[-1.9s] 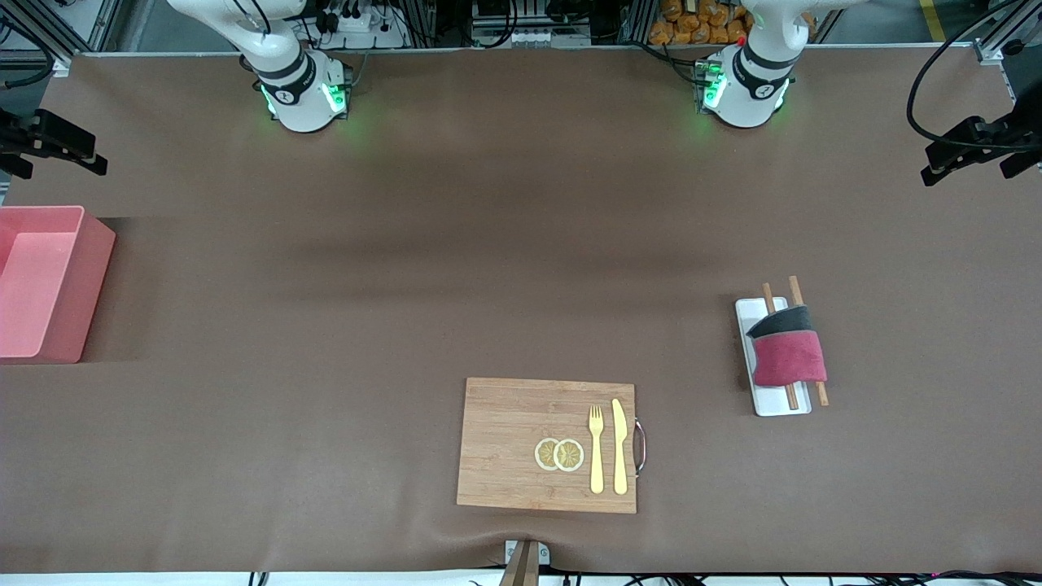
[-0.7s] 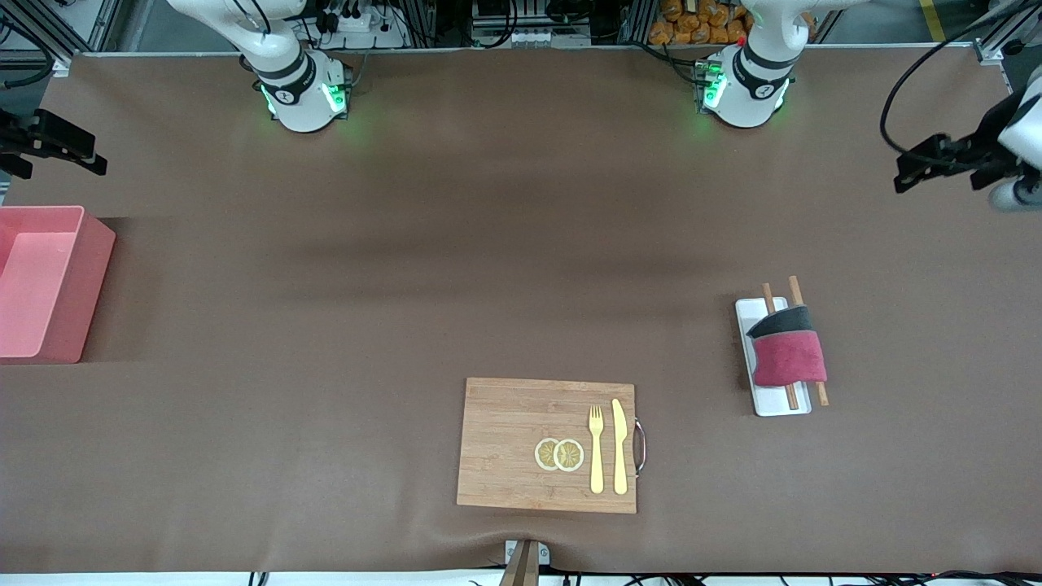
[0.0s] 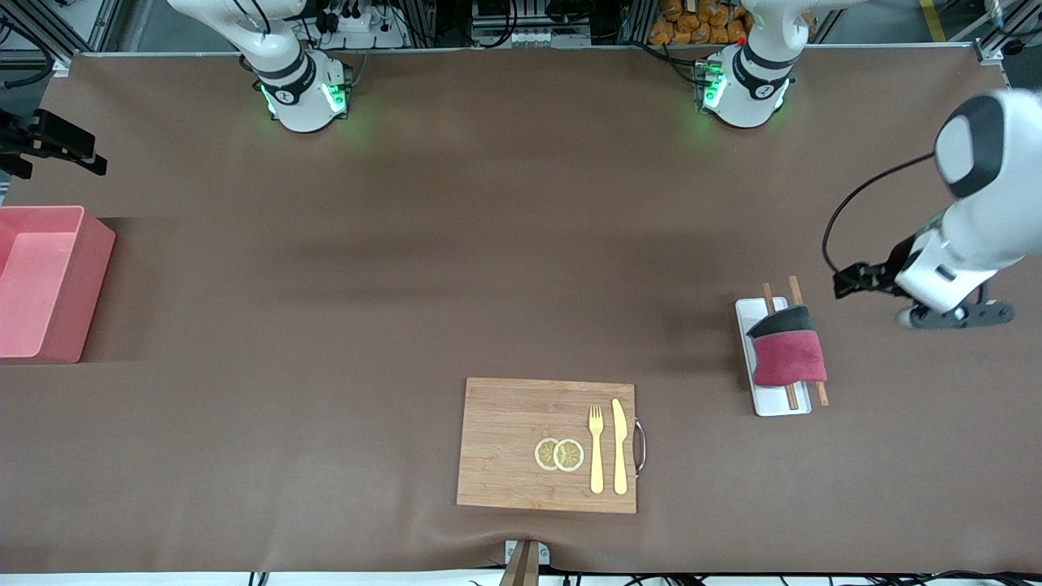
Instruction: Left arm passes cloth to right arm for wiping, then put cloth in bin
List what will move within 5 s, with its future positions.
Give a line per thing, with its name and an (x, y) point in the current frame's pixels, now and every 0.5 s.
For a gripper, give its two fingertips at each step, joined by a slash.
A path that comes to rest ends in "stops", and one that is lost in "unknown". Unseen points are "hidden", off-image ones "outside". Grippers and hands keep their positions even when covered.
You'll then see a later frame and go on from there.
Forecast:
pink and grey cloth: (786, 347) (786, 347) (786, 347) (786, 347) (786, 347) (788, 348) (780, 348) (679, 332) (539, 305) (441, 307) (410, 303)
robot's left gripper: (840, 293)/(893, 290) (810, 325)/(849, 323) (799, 339)/(832, 338) (800, 343)/(825, 342) (804, 346)/(817, 346) (812, 349)/(815, 348) (804, 351)/(806, 351) (694, 334)/(696, 333) (535, 295)/(537, 294) (442, 302)/(443, 301) (413, 295)/(413, 293)
robot's right gripper: (34, 172)/(103, 169) (34, 172)/(103, 169) (34, 172)/(103, 169) (34, 172)/(103, 169) (34, 172)/(103, 169) (34, 172)/(103, 169) (44, 177)/(112, 172) (115, 240)/(170, 235) (204, 279)/(254, 291) (302, 279)/(343, 303) (345, 273)/(379, 305)

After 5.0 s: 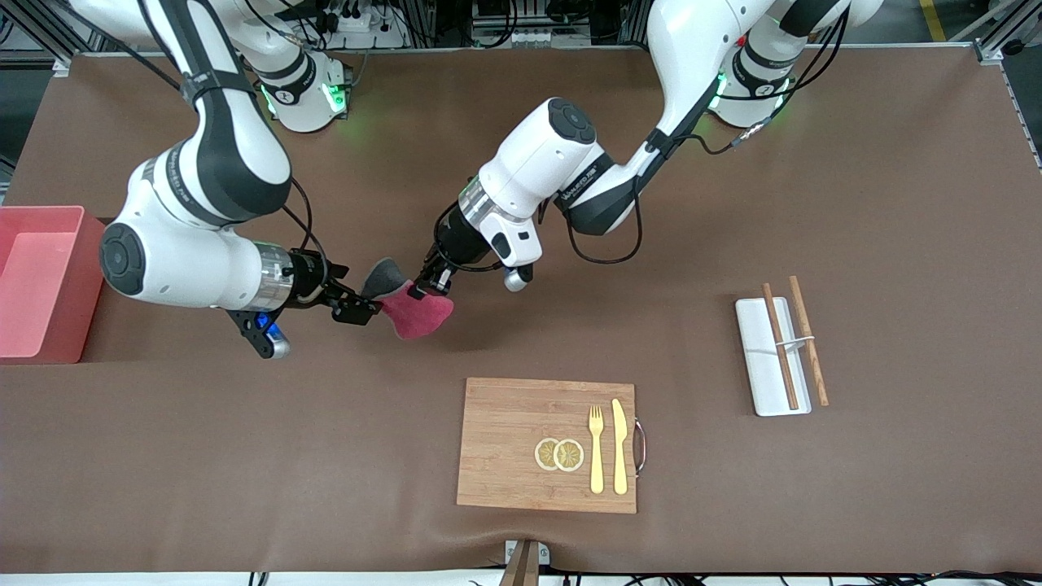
pink and grey cloth: (409, 303) (413, 299) (414, 296) (406, 299) (387, 310) (312, 324) (201, 321) (111, 308) (140, 312) (208, 339) (299, 334)
robot's left gripper: (412, 294)/(413, 293) (410, 295)/(410, 293) (410, 296)/(410, 294) (409, 308)/(414, 284) (474, 320)/(488, 276) (612, 308)/(644, 267) (765, 280)/(814, 251) (860, 260)/(917, 240) (896, 240)/(959, 224) (908, 223)/(973, 210) (902, 221)/(968, 210)
robot's right gripper: (347, 273)/(379, 306) (369, 280)/(386, 299) (393, 284)/(394, 285) (371, 292)/(372, 293) (362, 297)/(363, 297) (277, 328)/(278, 328) (137, 318)/(138, 318) (65, 303)/(66, 303) (99, 315)/(100, 315) (210, 347)/(211, 347) (302, 347)/(302, 347)

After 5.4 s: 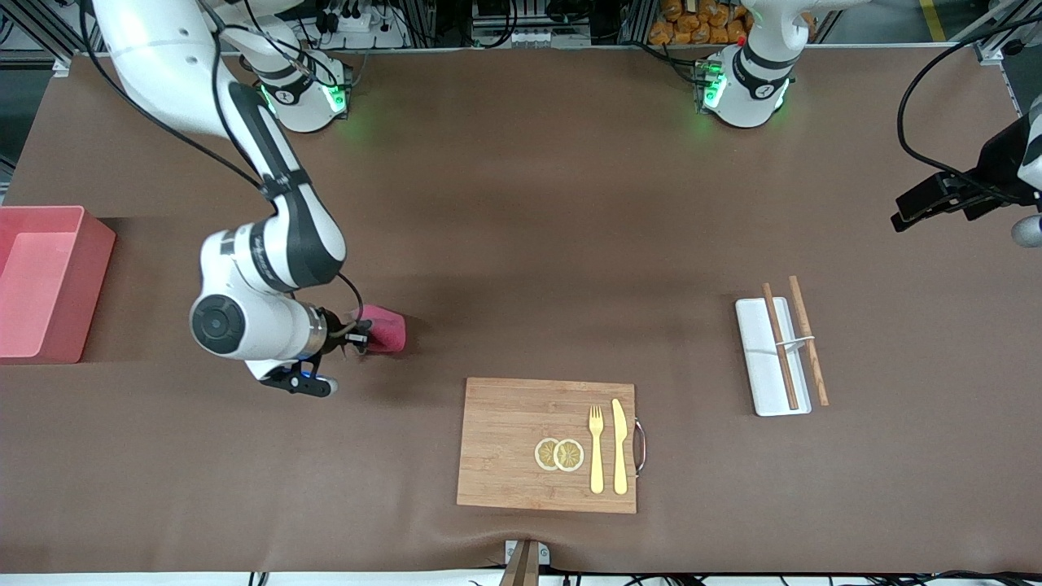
pink and grey cloth: (378, 329) (303, 303) (135, 272) (26, 260) (24, 289) (35, 301) stops
robot's right gripper: (355, 335)/(356, 335) (278, 300)/(279, 300) (91, 262)/(92, 262) outside outside outside outside/(57, 281) (49, 259)/(115, 252) (55, 204)/(121, 205) (29, 187)/(99, 184) (19, 180)/(88, 177)

